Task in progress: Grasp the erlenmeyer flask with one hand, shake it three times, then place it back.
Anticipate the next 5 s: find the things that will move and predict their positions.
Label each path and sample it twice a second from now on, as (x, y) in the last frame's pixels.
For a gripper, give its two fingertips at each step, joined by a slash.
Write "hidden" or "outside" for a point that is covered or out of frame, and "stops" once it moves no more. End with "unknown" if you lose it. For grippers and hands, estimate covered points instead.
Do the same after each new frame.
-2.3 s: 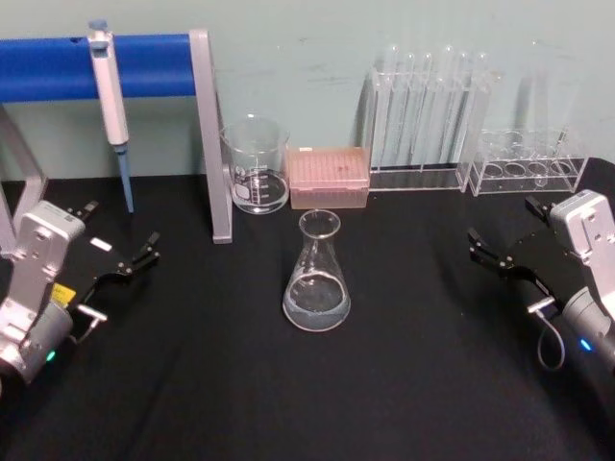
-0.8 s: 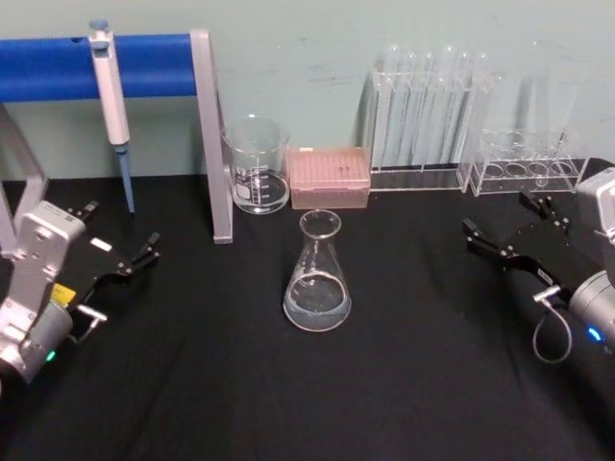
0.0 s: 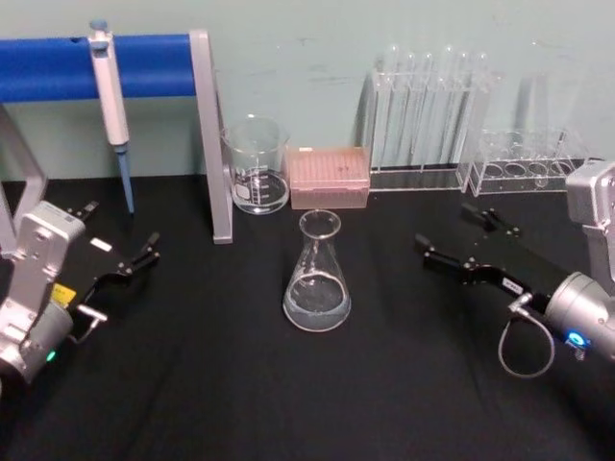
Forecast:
glass erlenmeyer flask: (317, 278) (317, 278) (317, 278) (317, 278) (317, 278) (317, 278) (317, 278) (318, 270) (321, 257) (325, 234) (330, 204)
robot's right gripper: (421, 242)/(466, 212) (380, 255)/(420, 220) (342, 263)/(380, 225) (315, 261)/(353, 222) (297, 256)/(335, 216) (289, 253)/(327, 213) (292, 250)/(325, 216) (300, 242)/(317, 224) (302, 232)/(320, 215) (310, 189)/(330, 171) (315, 158)/(335, 139)

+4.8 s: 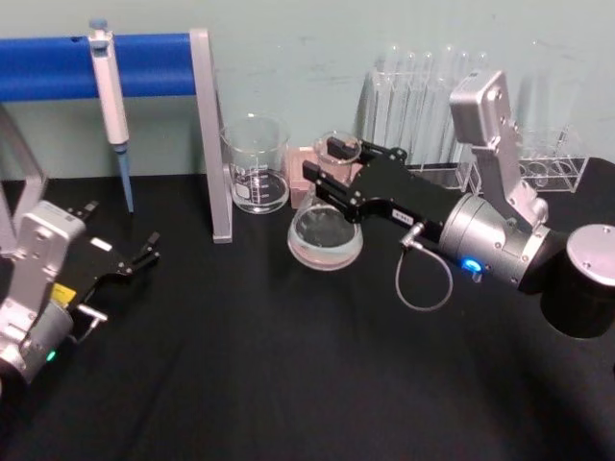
glass erlenmeyer flask: (329, 209) (330, 199) (322, 209) (289, 247) (266, 301) (278, 295) (306, 250) (335, 205) (366, 180) (377, 179) (362, 187)
robot's right gripper: (313, 165)/(334, 146) (316, 155)/(337, 136) (308, 163)/(329, 144) (269, 210)/(284, 184) (245, 272)/(253, 238) (241, 297)/(245, 261) (266, 208)/(281, 182) (316, 152)/(338, 134) (362, 134)/(387, 122) (371, 134)/(397, 123) (355, 137)/(380, 125)

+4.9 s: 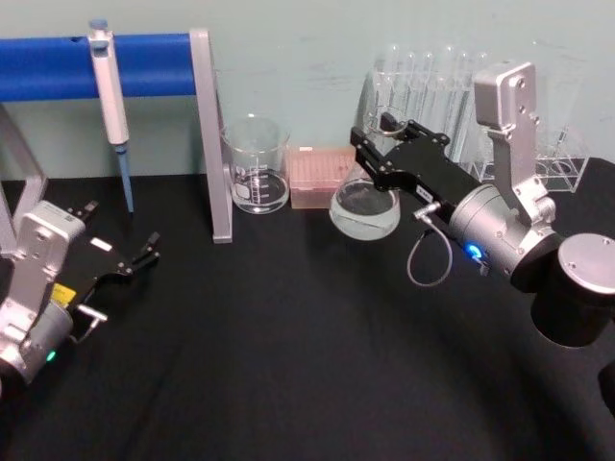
glass erlenmeyer flask: (370, 181) (332, 207) (298, 238) (279, 270) (274, 291) (278, 287) (297, 244) (324, 210) (365, 190) (382, 181) (377, 183)
robot's right gripper: (360, 136)/(385, 124) (321, 157)/(343, 140) (277, 200)/(293, 174) (256, 244)/(267, 212) (252, 271)/(260, 236) (249, 274)/(258, 239) (264, 223)/(278, 195) (318, 153)/(340, 135) (361, 137)/(386, 125) (377, 137)/(403, 126) (368, 138)/(393, 127)

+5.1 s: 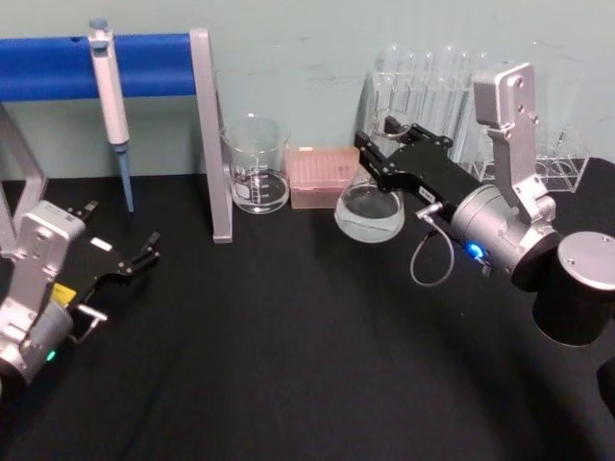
glass erlenmeyer flask: (375, 183) (346, 197) (314, 226) (308, 237) (304, 249) (304, 260) (307, 272) (309, 277) stops
robot's right gripper: (364, 139)/(389, 128) (333, 155)/(355, 138) (296, 188)/(314, 165) (284, 209)/(300, 184) (285, 212)/(301, 188) (285, 226)/(301, 204) (288, 241)/(303, 220) (290, 247)/(306, 227) (291, 248)/(307, 228) (291, 250)/(308, 229) (284, 262)/(315, 221)

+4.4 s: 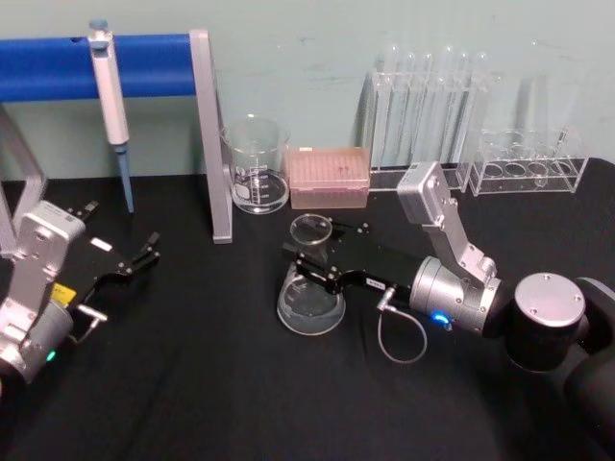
robot's right gripper: (292, 249)/(307, 229) (285, 260)/(314, 222) (283, 263)/(317, 219) (299, 271)/(333, 226) (333, 273)/(367, 227) (356, 221)/(395, 181) (384, 182)/(435, 157) (383, 220)/(431, 198) (384, 244)/(431, 222) stops

